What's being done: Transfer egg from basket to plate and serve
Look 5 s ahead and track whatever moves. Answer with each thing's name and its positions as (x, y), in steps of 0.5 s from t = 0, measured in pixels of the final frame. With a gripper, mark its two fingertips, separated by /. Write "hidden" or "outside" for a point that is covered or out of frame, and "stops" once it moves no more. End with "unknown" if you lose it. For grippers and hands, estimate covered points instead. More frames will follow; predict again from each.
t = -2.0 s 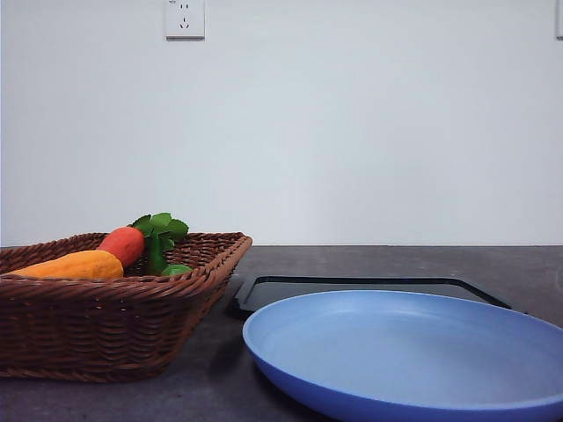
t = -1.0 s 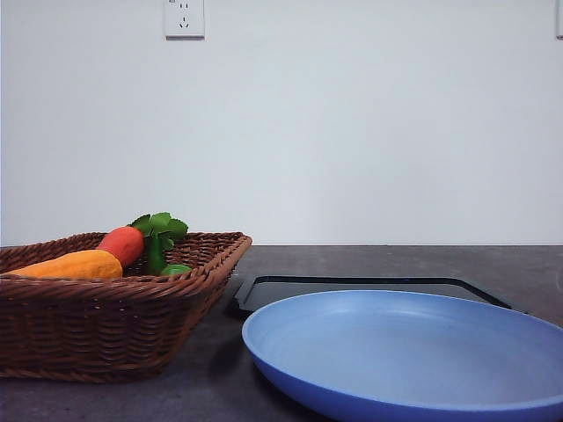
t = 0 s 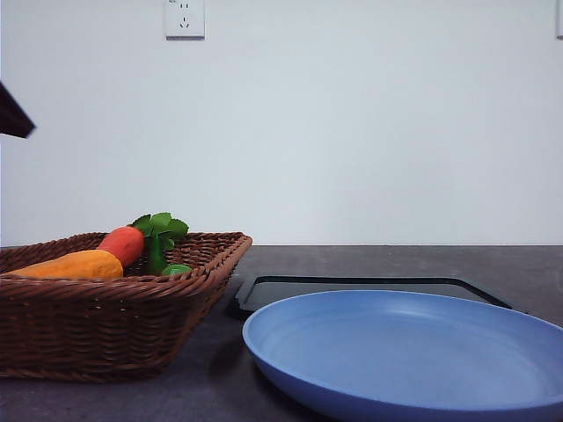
blue plate: (415, 356) (415, 356) (415, 356) (417, 349) (457, 236) (482, 199) (482, 200) (463, 207) (445, 214) (409, 232) (396, 245)
brown egg: hidden hidden hidden hidden hidden hidden hidden hidden hidden (310, 52) (347, 168)
robot's left gripper: (25, 129)/(25, 129) (47, 160)/(68, 127) (49, 158)/(70, 125) (46, 167)/(80, 113) (101, 192)/(135, 153) (138, 300)/(167, 295) (138, 316)/(162, 315) (138, 340)/(153, 340) (171, 249)/(181, 246) (336, 59)/(350, 43) (385, 205)/(404, 201)
robot's right gripper: outside (556, 243)/outside (512, 348)/(532, 360) (516, 330)/(516, 330) (561, 213)/(561, 213) outside outside outside outside (516, 226)/(516, 226) (495, 226)/(495, 226)

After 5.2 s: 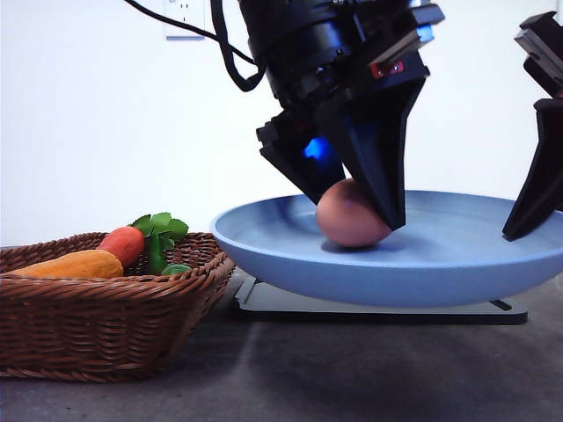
blue plate: (394, 248) (393, 256) (378, 246) (356, 277) (358, 281) stops
brown egg: (355, 214) (378, 224) (432, 234) (378, 277) (383, 278) stops
robot's left gripper: (383, 233)/(417, 228) (376, 175)/(417, 161) outside outside outside outside (103, 47)/(103, 47) outside outside outside outside
robot's right gripper: (498, 229)/(498, 229) (500, 267)/(500, 267) (459, 243)/(459, 243) (422, 278)/(423, 278) (423, 273)/(441, 284) (463, 163)/(463, 163) (483, 64)/(483, 64) (538, 97)/(538, 97) (538, 85)/(538, 85) stops

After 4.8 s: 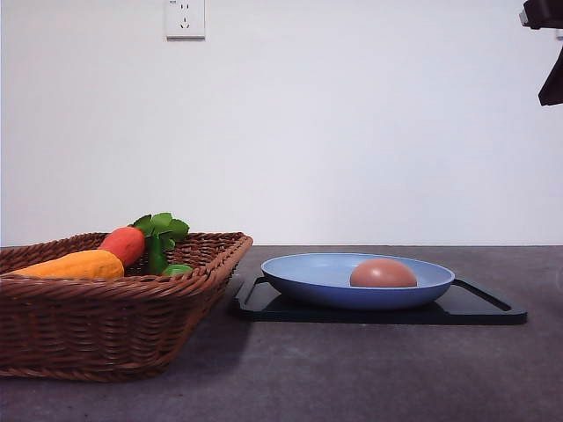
robot's right gripper: (538, 84)/(538, 84) (538, 84)/(538, 84) (538, 84)/(538, 84) outside outside outside stops

